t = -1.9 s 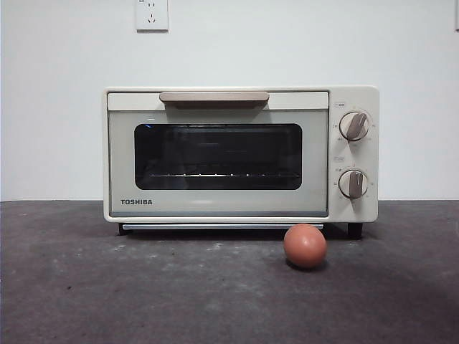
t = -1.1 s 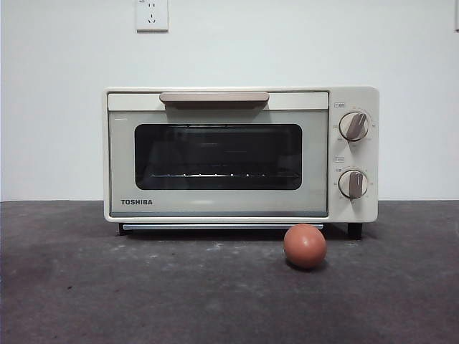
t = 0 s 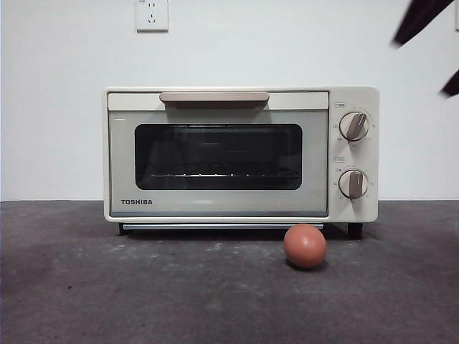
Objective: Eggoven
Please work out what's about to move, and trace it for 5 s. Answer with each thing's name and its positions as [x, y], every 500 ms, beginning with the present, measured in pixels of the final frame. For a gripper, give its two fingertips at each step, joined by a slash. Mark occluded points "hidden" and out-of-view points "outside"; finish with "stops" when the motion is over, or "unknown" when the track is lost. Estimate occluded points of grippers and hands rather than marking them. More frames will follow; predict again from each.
brown egg: [305, 246] [305, 246] [305, 246] [306, 234] [314, 168] [369, 59] [396, 13] [400, 11] [400, 11] [400, 11] [397, 14]
toaster oven door: [218, 154] [218, 154] [218, 154] [218, 154] [218, 154] [218, 154] [218, 154] [218, 154] [218, 154] [215, 160] [210, 232]
left gripper: outside outside outside outside outside [155, 49]/[158, 45] [177, 72]/[180, 68] [193, 92]/[197, 88] [202, 94]/[207, 90] [231, 121]/[236, 117] [228, 144]/[235, 140]
right gripper: [395, 44]/[443, 94] [284, 188]/[340, 202] [274, 244]/[329, 251] [280, 243]/[325, 246] [285, 172]/[331, 180] [336, 64]/[377, 84] [360, 19]/[400, 45] [364, 18]/[403, 44] [364, 18]/[403, 44] [364, 18]/[403, 44] [361, 20]/[400, 46]

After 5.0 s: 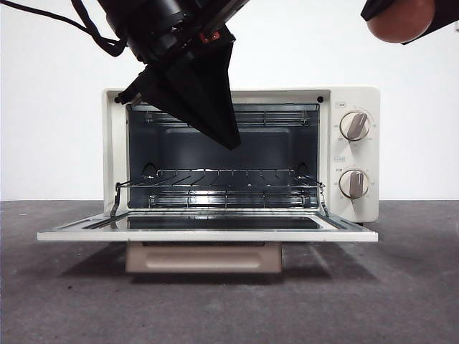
brown egg: [400, 11] [323, 77] [275, 153] [277, 161] [278, 166] [276, 167] [277, 168] [278, 168] [278, 168] [278, 168] [279, 163]
toaster oven door: [210, 232] [210, 235] [210, 235] [210, 235] [210, 235] [210, 235] [210, 235] [210, 235] [210, 235] [210, 235] [212, 219]
left gripper: [232, 149]/[239, 145] [133, 33]/[139, 29] outside outside outside outside outside outside outside [63, 230]/[68, 225] [86, 242]/[89, 237]
right gripper: [364, 18]/[403, 44] [295, 80]/[335, 95] [252, 156]/[288, 163] [255, 165]/[292, 171] [257, 171]/[293, 177] [254, 176]/[290, 182] [249, 176]/[290, 184] [259, 120]/[299, 132] outside outside outside

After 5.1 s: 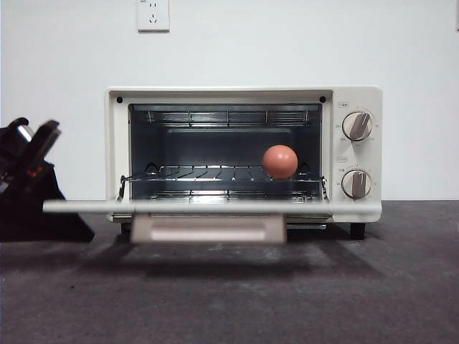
toaster oven door: [213, 214] [218, 153] stops
left gripper: [90, 240]/[93, 234] [120, 145]/[121, 141] [118, 103]/[119, 100] [78, 42]/[81, 36] outside outside outside outside outside outside outside

